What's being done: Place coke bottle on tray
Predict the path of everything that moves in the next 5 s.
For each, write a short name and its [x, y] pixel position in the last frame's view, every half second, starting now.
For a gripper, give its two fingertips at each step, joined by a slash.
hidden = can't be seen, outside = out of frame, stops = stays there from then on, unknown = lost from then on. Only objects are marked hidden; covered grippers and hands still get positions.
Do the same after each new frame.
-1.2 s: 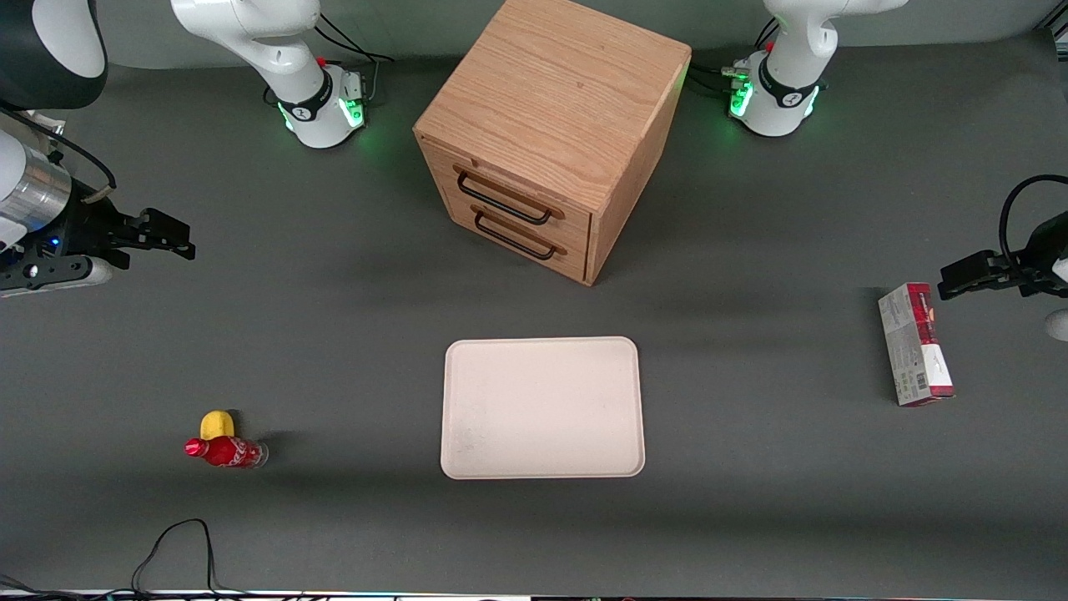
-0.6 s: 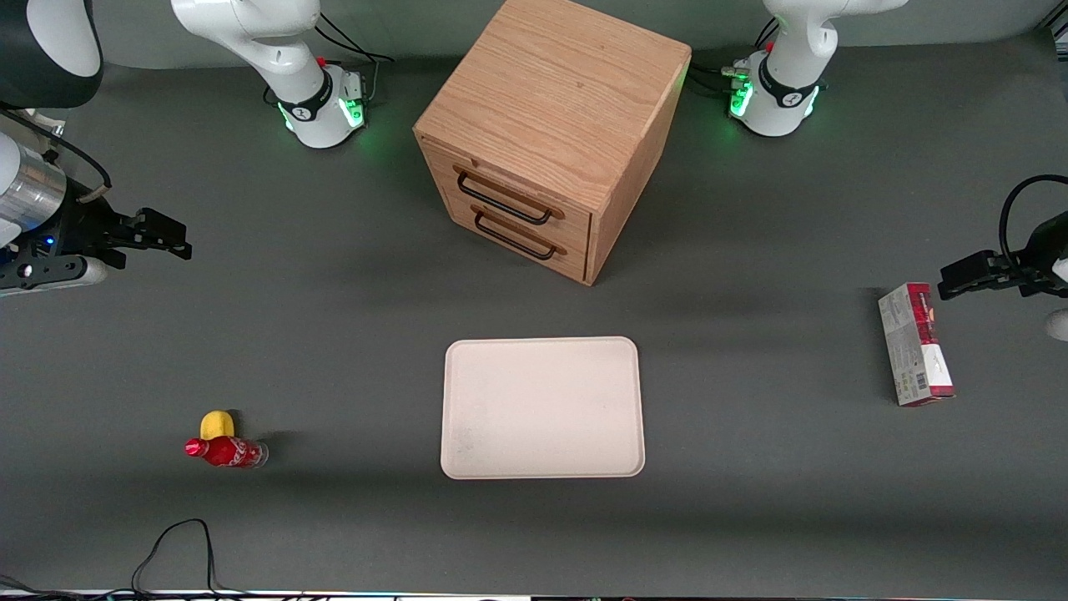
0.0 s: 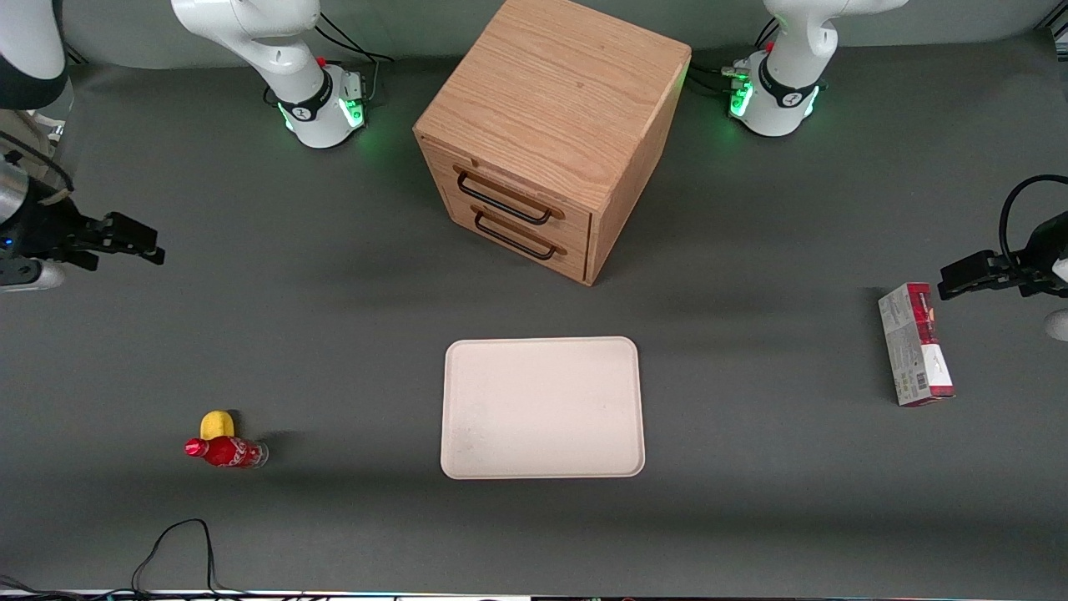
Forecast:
red coke bottle: [230, 452] [230, 452] [230, 452] [230, 452] [230, 452] [230, 452] [230, 452] [230, 452] [227, 437] [183, 362] [187, 319]
gripper: [102, 264]/[162, 259] [50, 355]/[112, 355] [71, 404]/[131, 404] [118, 430]/[173, 429] [157, 447]/[209, 446] [174, 452]/[225, 450] [176, 453]/[223, 449] [193, 452]/[210, 451] [191, 440]/[208, 439] [121, 355]/[141, 353] [125, 305]/[146, 302]

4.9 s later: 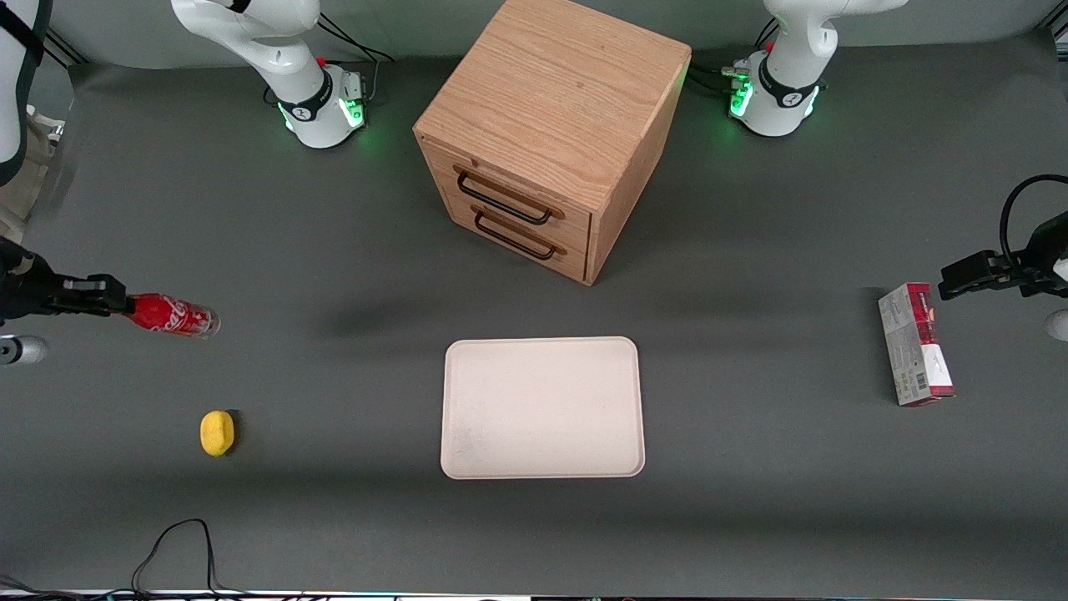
red coke bottle: [167, 314] [257, 340] [383, 400] [448, 433] [456, 439] stops
gripper: [113, 309]/[134, 307] [212, 334]/[233, 335] [352, 392]/[370, 396] [419, 419]/[435, 425] [429, 425]/[445, 430] [426, 424]/[449, 432] [411, 422]/[460, 437] [341, 398]/[394, 411] [208, 322]/[265, 320] [155, 263]/[212, 256] [161, 256]/[220, 248]

